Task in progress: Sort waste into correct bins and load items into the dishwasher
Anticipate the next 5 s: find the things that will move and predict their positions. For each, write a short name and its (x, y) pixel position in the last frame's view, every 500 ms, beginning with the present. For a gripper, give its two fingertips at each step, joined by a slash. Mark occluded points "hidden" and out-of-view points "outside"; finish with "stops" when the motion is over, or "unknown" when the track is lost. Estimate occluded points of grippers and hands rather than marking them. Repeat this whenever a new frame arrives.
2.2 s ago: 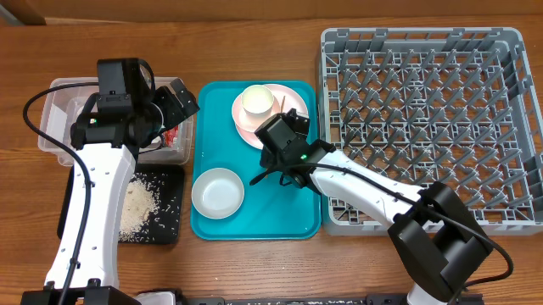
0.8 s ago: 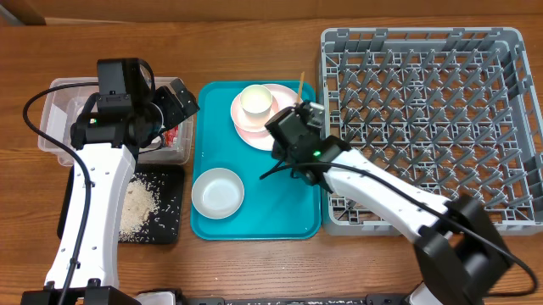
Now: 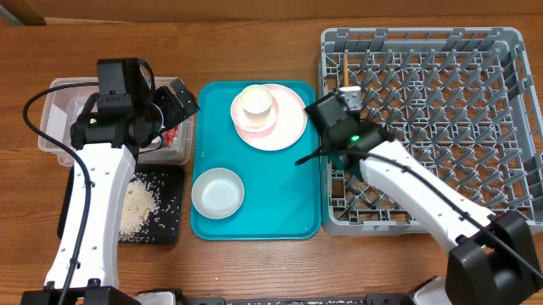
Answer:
wooden chopstick: (348, 100) (343, 113) hidden (329, 132) stops
white cup: (257, 102) (257, 102) (257, 102) (257, 102) (257, 102) hidden hidden hidden hidden hidden (327, 54)
robot's right gripper: (350, 132)/(352, 132) (347, 139)/(348, 139) (343, 141)/(351, 140) (327, 122)/(341, 120) (273, 62)/(286, 57) (248, 108)/(259, 100) (241, 105)/(252, 98) (250, 112)/(253, 110) (254, 107)/(254, 106) (312, 59)/(312, 59) (333, 54)/(333, 54)

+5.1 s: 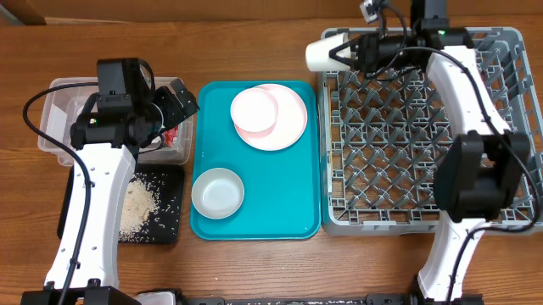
white cup: (327, 54) (324, 61) (326, 62) (324, 62) (325, 64) (327, 65) (334, 67) (335, 64) (330, 57) (322, 57) (323, 64)
robot's right gripper: (331, 57)/(331, 57) (329, 62)/(329, 62) (330, 65)/(330, 65) (329, 63)/(329, 63) (330, 69)/(330, 69) (331, 75)/(331, 75) (341, 78)/(342, 78) (341, 76)/(341, 76) (335, 63)/(335, 63) (329, 66)/(329, 65) (330, 73)/(330, 73)

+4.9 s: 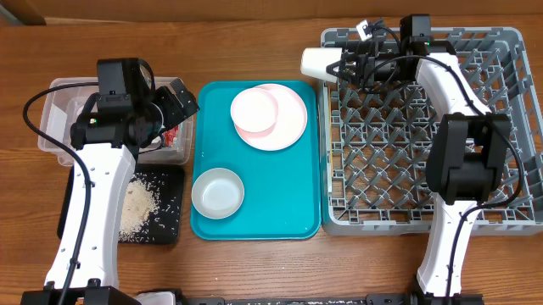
white cup: (322, 64) (328, 65) (330, 64) (331, 62) (333, 60) (336, 63) (338, 71) (339, 75) hidden hidden (339, 78)
robot's left gripper: (159, 122)/(193, 97) (159, 122)/(193, 97) (159, 122)/(193, 97) (159, 122)/(193, 97) (159, 122)/(193, 97) (159, 122)/(193, 97) (159, 122)/(193, 97) (159, 122)/(193, 97) (159, 122)/(193, 97) (158, 114)/(192, 90) (118, 110)/(161, 92)
robot's right gripper: (328, 72)/(328, 72) (334, 75)/(334, 75) (335, 77)/(335, 77) (336, 78)/(336, 78) (337, 78)/(337, 77) (340, 87)/(342, 86) (344, 92)/(347, 91) (363, 83)/(368, 83) (319, 87)/(324, 85) (258, 119)/(265, 114) (239, 122)/(250, 114)

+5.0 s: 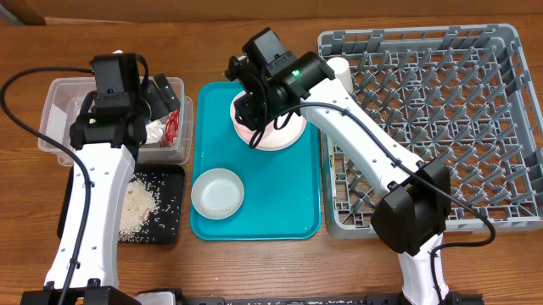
small pink bowl: (255, 111) (255, 111) (255, 111) hidden hidden hidden (293, 110) (323, 101) (334, 98) (339, 97) (342, 97)
robot's left gripper: (118, 110)/(161, 92) (89, 107)/(139, 104) stops
robot's right gripper: (239, 122)/(250, 114) (228, 127)/(239, 118) (232, 120)/(236, 116) (231, 127)/(240, 120) (240, 134)/(242, 131) (242, 129)/(242, 129) (261, 124)/(261, 124) (320, 96)/(320, 96) (364, 98)/(364, 98) (351, 101)/(351, 101) (350, 98)/(350, 98)

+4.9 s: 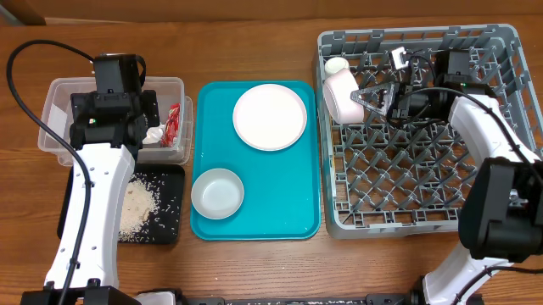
small pink bowl: (343, 97) (342, 97) (342, 94) (344, 97) (346, 100) (358, 108) stops
robot's right gripper: (351, 98)/(351, 98) (349, 99)/(349, 99) (350, 93)/(349, 93) (348, 95)/(348, 95) (353, 95)/(353, 96) (381, 91)/(380, 94) (400, 94)/(404, 104) (331, 94)/(340, 93) (228, 185)/(235, 177) (213, 201)/(213, 201) (205, 227)/(208, 219)

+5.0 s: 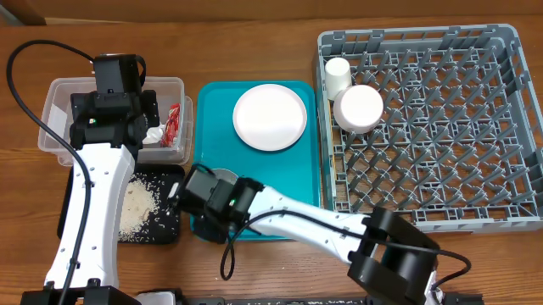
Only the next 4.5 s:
pale grey bowl: (217, 193) (218, 193) (219, 194) (227, 187) (277, 160) (336, 150) (354, 154) (356, 153) (353, 153) (349, 153)
robot's right gripper: (205, 227)/(208, 219) (209, 225)/(212, 215) (211, 225)/(214, 217) (214, 219)/(214, 219) (266, 167)/(266, 167) (339, 151)/(339, 151) (368, 153)/(368, 153) (365, 156)/(365, 156) (367, 149)/(367, 149) (358, 151)/(358, 151)

